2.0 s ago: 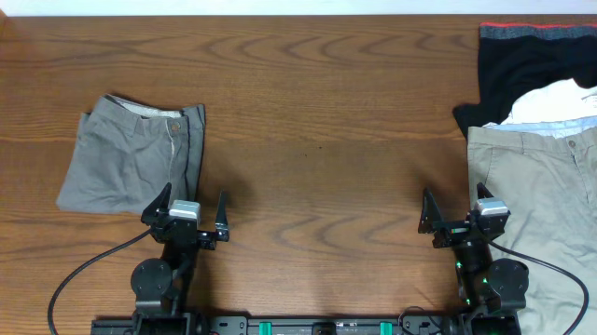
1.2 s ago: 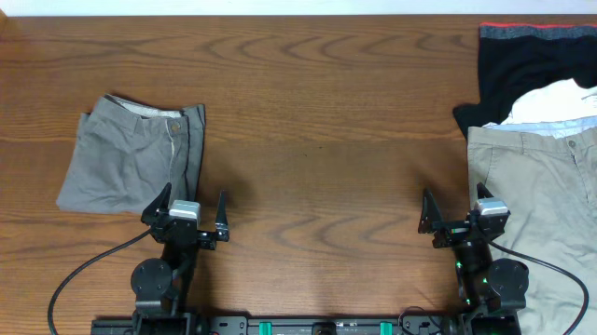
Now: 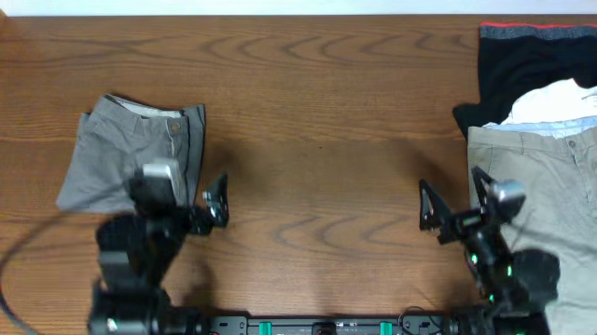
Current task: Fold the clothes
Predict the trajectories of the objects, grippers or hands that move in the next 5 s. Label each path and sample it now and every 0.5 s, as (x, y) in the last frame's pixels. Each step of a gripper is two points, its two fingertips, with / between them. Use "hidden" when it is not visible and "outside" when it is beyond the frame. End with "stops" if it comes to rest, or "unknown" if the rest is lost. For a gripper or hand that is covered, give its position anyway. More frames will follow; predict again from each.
khaki shorts: (545, 227) (545, 227) (545, 227) (545, 227) (545, 227) (542, 222) (533, 210) (520, 201) (513, 201) (519, 198) (537, 207)
black pants with red-trimmed waistband: (541, 135) (541, 135) (541, 135) (541, 135) (541, 135) (538, 133) (524, 127) (506, 124) (504, 124) (507, 122) (532, 131)
white robot-print T-shirt: (556, 205) (556, 205) (556, 205) (556, 205) (556, 205) (554, 202) (546, 194) (534, 186) (531, 185) (534, 184) (552, 197)
robot's left gripper: (175, 169)/(225, 174) (181, 132)/(229, 127) (184, 140)/(232, 134) (184, 142)/(232, 136) (185, 146)/(232, 140) stops
robot's right gripper: (421, 179)/(469, 169) (414, 132)/(460, 134) (460, 133)/(502, 150) (465, 131)/(494, 146) (472, 138)/(486, 146) (490, 131)/(490, 131) (451, 99)/(451, 99) (425, 106)/(455, 114) (501, 105)/(501, 105) (507, 115)/(507, 115) (567, 128)/(573, 135)

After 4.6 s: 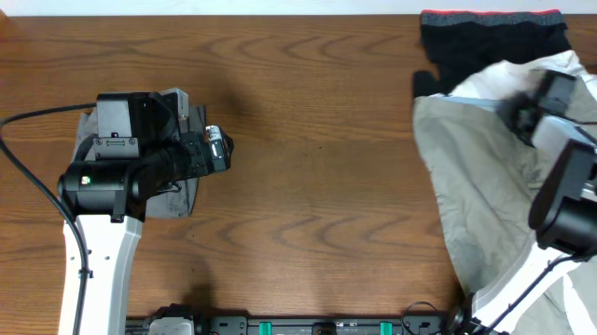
khaki shorts: (521, 197) (541, 209) (536, 207) (537, 215) (537, 218) (537, 216) (522, 206) (464, 192) (426, 186) (410, 187) (405, 188)
black pants with red-trimmed waistband: (508, 122) (537, 133) (532, 134) stops
white robot-print T-shirt: (535, 184) (556, 200) (552, 197) (552, 199) (552, 199) (552, 199) (551, 197) stops
robot's left gripper: (186, 151)/(232, 142) (186, 150)/(232, 141) (185, 147)/(232, 138) (187, 146)/(233, 137) (188, 146)/(234, 137) (188, 146)/(234, 137) (188, 146)/(234, 137) (188, 145)/(234, 137) (188, 145)/(234, 136) (215, 138)/(245, 135) (282, 137)/(283, 137)
robot's right gripper: (525, 119)/(525, 119) (562, 121)/(572, 133) (506, 103)/(517, 117) (450, 100)/(468, 112) (461, 108)/(472, 116) (468, 109)/(468, 109) (462, 69)/(462, 69) (353, 69)/(353, 69) (268, 113)/(285, 106) (383, 87)/(386, 87) (412, 107)/(414, 108)

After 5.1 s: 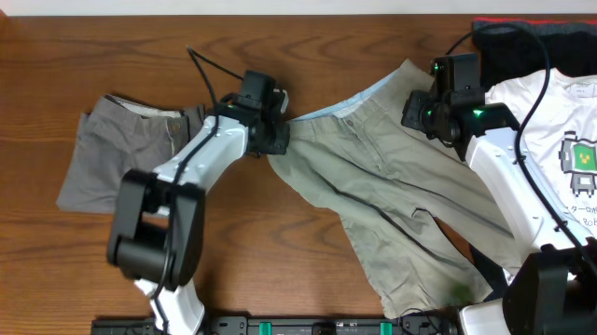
khaki shorts: (405, 188) (392, 187) (361, 186) (348, 166) (343, 154) stops
white robot-print T-shirt: (548, 194) (548, 194) (548, 194) (548, 194) (548, 194) (548, 194) (550, 196) (555, 201) stops
robot's left gripper: (280, 140)/(280, 140) (249, 162)/(250, 162) (221, 182)/(222, 182) (215, 163)/(225, 160) (203, 158)/(219, 154) (201, 159)/(221, 154) (202, 159)/(222, 153) (201, 160)/(224, 154) (200, 159)/(223, 154) (201, 151)/(229, 145) (201, 151)/(229, 146)
robot's right gripper: (412, 110)/(414, 111) (408, 105)/(411, 106) (374, 105)/(374, 105) (327, 63)/(327, 63) (325, 49)/(337, 53) (482, 67)/(495, 75) (472, 90)/(472, 90) (512, 103)/(512, 103) (532, 87)/(542, 99) (452, 100)/(452, 100) (456, 96)/(456, 96)

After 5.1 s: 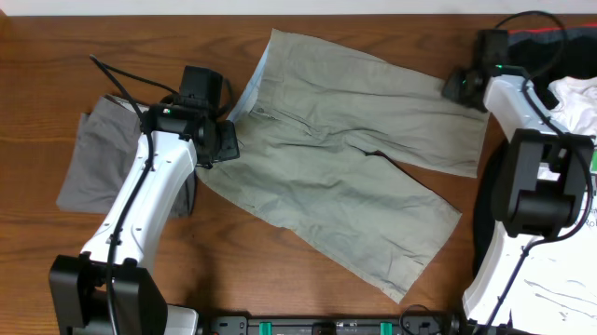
khaki shorts: (343, 154) (343, 154) (343, 154) (343, 148) (343, 145) (342, 143) (342, 142) (342, 142) (344, 144) (355, 150) (360, 152)
robot's left gripper: (201, 151)/(229, 146) (200, 151)/(231, 145) (200, 150)/(231, 144) (200, 150)/(231, 144) (199, 152)/(231, 146) (195, 163)/(228, 157) (162, 159)/(213, 149) (165, 161)/(216, 151) (172, 160)/(222, 151) (172, 160)/(222, 151) (218, 101)/(233, 101)
robot's right gripper: (463, 87)/(463, 87) (460, 98)/(460, 98) (453, 114)/(453, 114) (449, 74)/(449, 74) (419, 44)/(424, 46) (447, 33)/(463, 37) (426, 102)/(448, 102) (395, 186)/(407, 187) (415, 245)/(415, 245) (445, 248)/(445, 248) (437, 204)/(450, 212)

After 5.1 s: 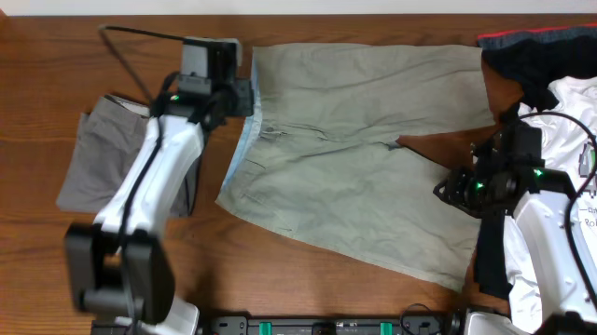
khaki shorts: (360, 152) (349, 149) (331, 144) (319, 135) (307, 126) (322, 133) (334, 140) stops
robot's left gripper: (243, 88)/(246, 88) (271, 94)/(272, 94) (235, 90)/(235, 90) (199, 95)/(213, 89) (162, 82)/(196, 69) (173, 158)/(212, 142) (196, 203)/(230, 190) (202, 208)/(231, 197) (210, 214)/(232, 206) (214, 209)/(231, 203) (222, 216)/(230, 213)
robot's right gripper: (436, 190)/(449, 197) (431, 187)/(447, 195) (432, 183)/(446, 191) (421, 178)/(433, 184) (421, 163)/(421, 163) (448, 173)/(451, 175) (440, 167)/(458, 177) stops

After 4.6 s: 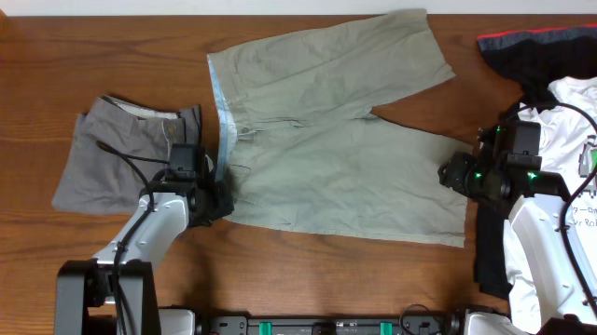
robot's left gripper: (217, 208)/(229, 204) (224, 218)/(229, 216) (226, 221)/(227, 221) (226, 221)/(227, 221) (226, 221)/(227, 221) (226, 221)/(227, 221) (227, 224)/(229, 224) (227, 224)/(229, 223) (227, 224)/(229, 223) (208, 247)/(233, 234) (220, 237)/(232, 224)
robot's right gripper: (441, 169)/(459, 179) (441, 173)/(460, 183) (432, 215)/(455, 229) (437, 226)/(464, 245) (453, 238)/(453, 238) (459, 228)/(459, 228) (452, 221)/(480, 238) (448, 232)/(466, 246) (459, 242)/(459, 242) (465, 229)/(465, 229) (465, 228)/(465, 228)

